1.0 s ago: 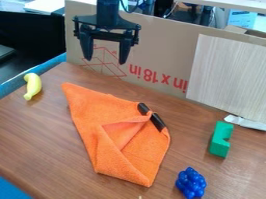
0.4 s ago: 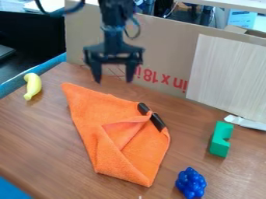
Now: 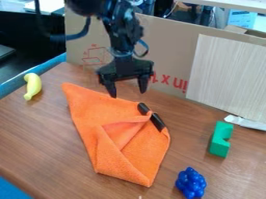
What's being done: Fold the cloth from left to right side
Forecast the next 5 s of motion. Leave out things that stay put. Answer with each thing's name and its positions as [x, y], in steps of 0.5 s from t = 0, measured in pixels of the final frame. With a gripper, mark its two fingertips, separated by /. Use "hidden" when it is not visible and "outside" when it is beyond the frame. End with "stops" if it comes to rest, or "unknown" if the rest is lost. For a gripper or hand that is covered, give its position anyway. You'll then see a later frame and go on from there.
orange cloth: [119, 132] [119, 132] [119, 132] [119, 132] [119, 132] [119, 132] [119, 132] [119, 132] [120, 134] [122, 135] [127, 140]
black robot gripper: [114, 98]/[143, 93] [110, 100]/[138, 95] [106, 102]/[133, 97] [79, 93]/[106, 87] [54, 88]/[81, 80] [45, 89]/[70, 79] [47, 90]/[69, 80] [53, 95]/[70, 85] [61, 95]/[70, 90] [90, 86]/[95, 84] [113, 95]/[120, 90]

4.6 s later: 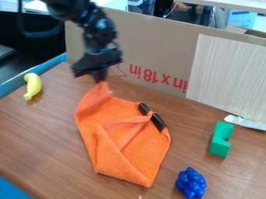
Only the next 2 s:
orange cloth: [123, 135] [128, 142] [133, 148] [138, 155] [138, 161]
black robot gripper: [98, 84]/[103, 82] [117, 98]/[124, 92] [136, 113]/[145, 102] [154, 128]/[165, 112] [149, 146]/[155, 133]

